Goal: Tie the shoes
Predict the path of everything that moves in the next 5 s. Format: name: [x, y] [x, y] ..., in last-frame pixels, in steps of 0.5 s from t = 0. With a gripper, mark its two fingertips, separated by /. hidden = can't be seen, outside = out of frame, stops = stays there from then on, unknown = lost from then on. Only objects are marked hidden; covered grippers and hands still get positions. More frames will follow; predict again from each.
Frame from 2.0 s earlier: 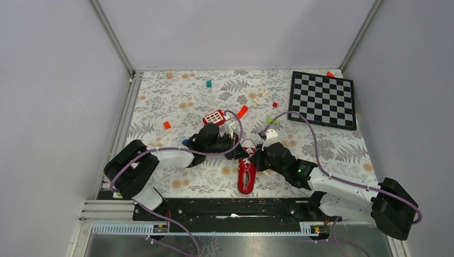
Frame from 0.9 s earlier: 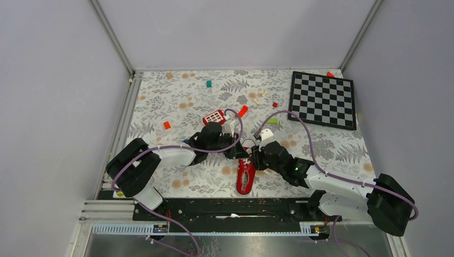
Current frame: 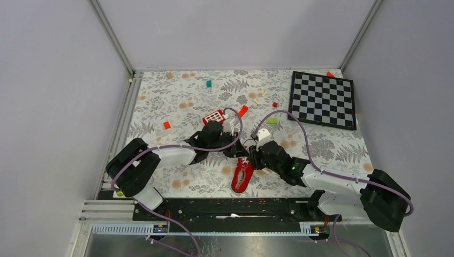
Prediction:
robot's right gripper: [248, 157]/[252, 155] [247, 157]/[255, 153] [250, 155]/[258, 152] [251, 153]/[253, 152] [249, 152]/[250, 152] [249, 154]/[249, 154] [247, 159]/[247, 159] [243, 159]/[243, 159] [242, 158]/[242, 158] stops

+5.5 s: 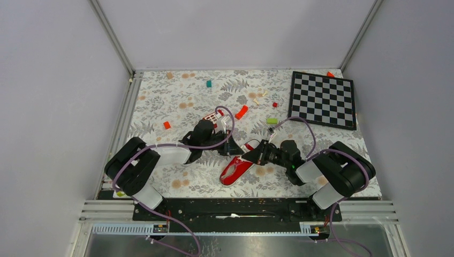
robot's left gripper: [244, 153]/[244, 153] [244, 153]/[244, 153] [244, 152]/[244, 152] [244, 150]/[244, 150] [243, 150]/[243, 150] [245, 153]/[245, 153] [244, 153]/[244, 153] [247, 154]/[247, 154] [248, 159]/[248, 159] [247, 159]/[247, 159] [246, 163]/[246, 163]

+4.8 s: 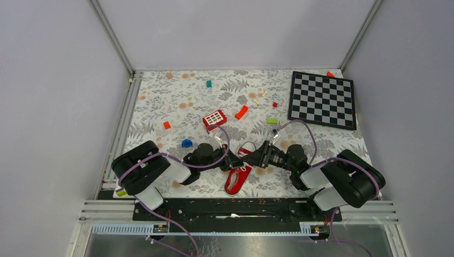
robot's right gripper: [241, 157]/[242, 158] [245, 160]/[246, 160] [249, 169]/[252, 168] [245, 170]/[250, 168] [240, 163]/[246, 161] [236, 166]/[242, 163] [236, 166]/[242, 163] [240, 165]/[241, 164] [242, 164]/[242, 164] stops

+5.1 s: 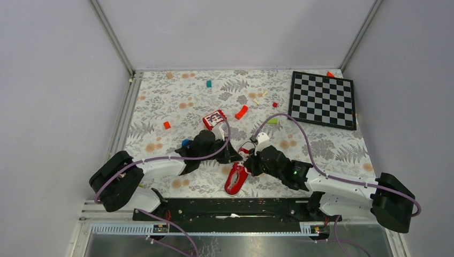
robot's right gripper: [244, 163]/[244, 163] [246, 162]/[246, 162] [244, 165]/[247, 163] [238, 165]/[242, 162] [238, 165]/[242, 162] [242, 163]/[242, 163] [242, 163]/[242, 163] [245, 165]/[250, 162] [255, 160]/[260, 159] [247, 166]/[253, 164] [245, 170]/[250, 167]

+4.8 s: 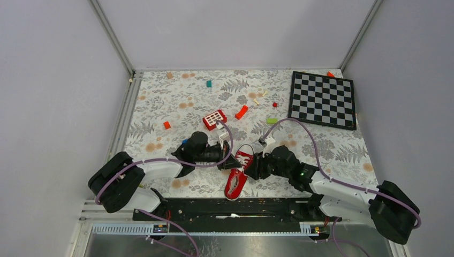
robot's left gripper: [242, 165]/[242, 165] [241, 159]/[241, 159] [241, 159]/[241, 159] [240, 159]/[240, 159] [242, 160]/[242, 160] [238, 158]/[238, 158] stops
robot's right gripper: [244, 171]/[249, 169] [243, 169]/[247, 165] [238, 166]/[242, 162] [240, 162]/[240, 162] [245, 162]/[245, 162] [242, 165]/[243, 165] [233, 170]/[234, 169] [235, 165]/[236, 165] [233, 167]/[235, 166] [234, 171]/[244, 168] [233, 179]/[236, 179]

